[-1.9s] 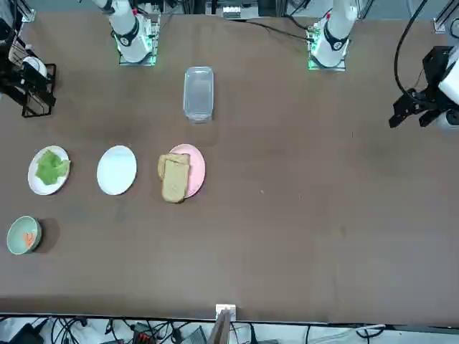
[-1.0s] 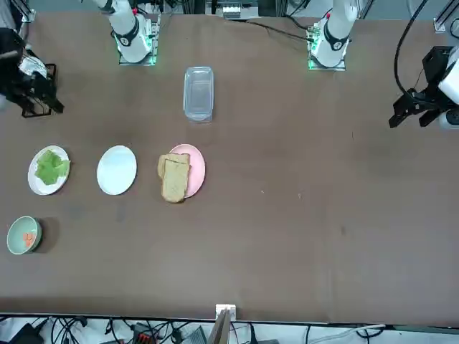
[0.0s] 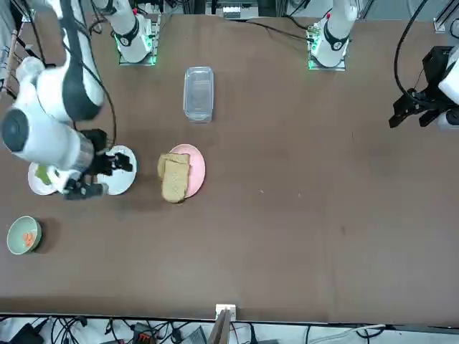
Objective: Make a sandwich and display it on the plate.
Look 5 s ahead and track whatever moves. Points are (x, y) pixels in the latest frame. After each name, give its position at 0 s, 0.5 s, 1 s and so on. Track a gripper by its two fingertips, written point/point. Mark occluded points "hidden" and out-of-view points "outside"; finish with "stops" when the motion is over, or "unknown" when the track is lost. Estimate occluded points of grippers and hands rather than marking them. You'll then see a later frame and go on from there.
left gripper: (132, 168)/(110, 173) (143, 177)/(127, 188) (154, 191)/(140, 205) (163, 195)/(150, 209) (169, 194)/(156, 208) (171, 192)/(158, 206) (173, 190)/(161, 204) (175, 189)/(163, 202) (176, 188)/(166, 201) (175, 189)/(168, 198) (174, 191)/(170, 196)

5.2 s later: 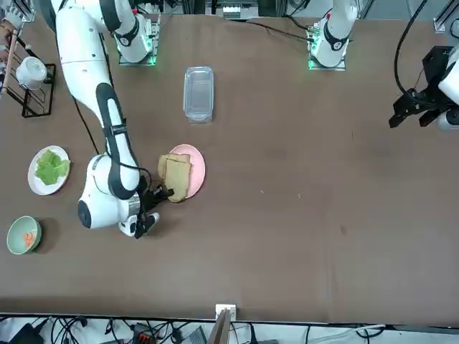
light bread slice: (177, 181) (176, 186) (167, 187) (145, 185) (124, 183) (107, 182) (100, 178) (98, 171) (99, 170) (103, 169) (106, 169)
left gripper: (174, 191)/(171, 195) (171, 195)/(169, 198) (161, 196)/(159, 200) (137, 192)/(136, 196) (114, 189)/(112, 192) (96, 185)/(94, 188) (89, 178)/(86, 181) (87, 169)/(84, 171) (88, 165)/(85, 167) (92, 165)/(89, 167) (94, 165)/(91, 168)

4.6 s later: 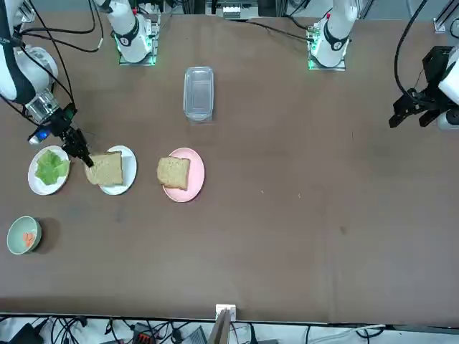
left gripper: (93, 165)/(90, 167) (95, 166)/(92, 168) (97, 166)/(94, 168) (98, 164)/(95, 167) (98, 162)/(94, 165) (92, 158)/(88, 162) (84, 155)/(80, 159) (67, 154)/(60, 157) (44, 159)/(29, 164) (36, 176)/(16, 185) (39, 197)/(19, 210)

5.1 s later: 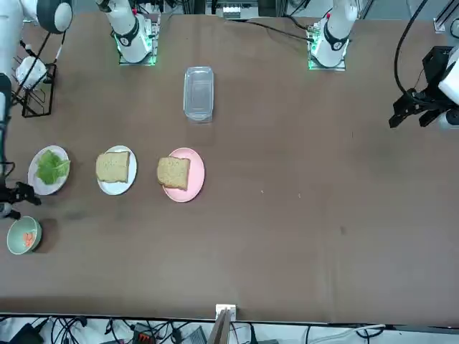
green bowl: (24, 235) (24, 235) (23, 235) (21, 235) (19, 236) (11, 237) (25, 221) (56, 195) (89, 177) (103, 169) (113, 166)
orange food pieces: (29, 239) (29, 239) (27, 238) (25, 237) (22, 236) (15, 236) (27, 218) (47, 198) hidden hidden hidden
left gripper: (41, 202)/(20, 216) (43, 208)/(22, 224) (42, 213)/(24, 228) (40, 217)/(27, 227) (37, 221)/(30, 226) (32, 221)/(28, 225) (44, 205)/(42, 208) (70, 182)/(68, 185) (100, 166)/(99, 170) (112, 160)/(111, 163) (120, 156)/(119, 160)

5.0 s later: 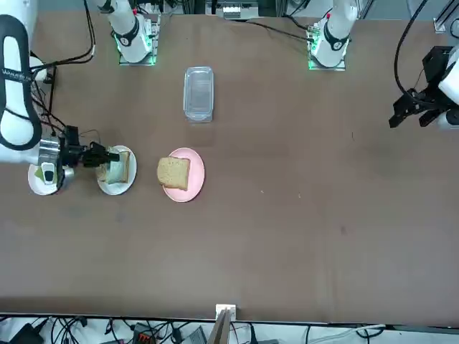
green bowl: (113, 166) (114, 163) (113, 161) (113, 160) (111, 160) (111, 161) (110, 161) (109, 161) (108, 161) (107, 159) (104, 155)
left gripper: (120, 156)/(119, 160) (116, 153)/(115, 157) (114, 150)/(113, 153) (113, 148)/(112, 152) (110, 148)/(109, 151) (109, 147)/(108, 151) (107, 146)/(107, 150) (106, 145)/(105, 149) (105, 145)/(105, 148) (104, 142)/(103, 146) (100, 138)/(98, 142)

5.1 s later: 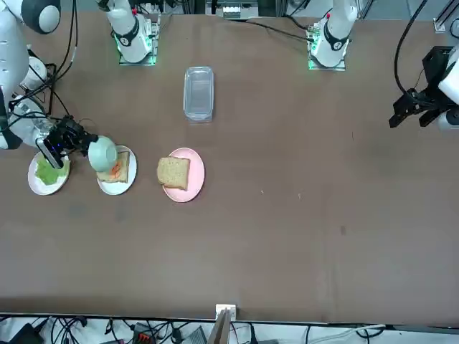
green bowl: (103, 154) (99, 154) (91, 158) (77, 166) (60, 183) (42, 203) (30, 214) (27, 218) (25, 223) (23, 228) (25, 229)
left gripper: (98, 137)/(97, 140) (95, 137)/(93, 141) (87, 141)/(85, 145) (74, 150)/(73, 154) (61, 168)/(60, 172) (50, 190)/(48, 194) (44, 200)/(42, 204) (44, 205)/(41, 208) (43, 210)/(40, 213) (43, 215)/(39, 219) (44, 216)/(39, 220)

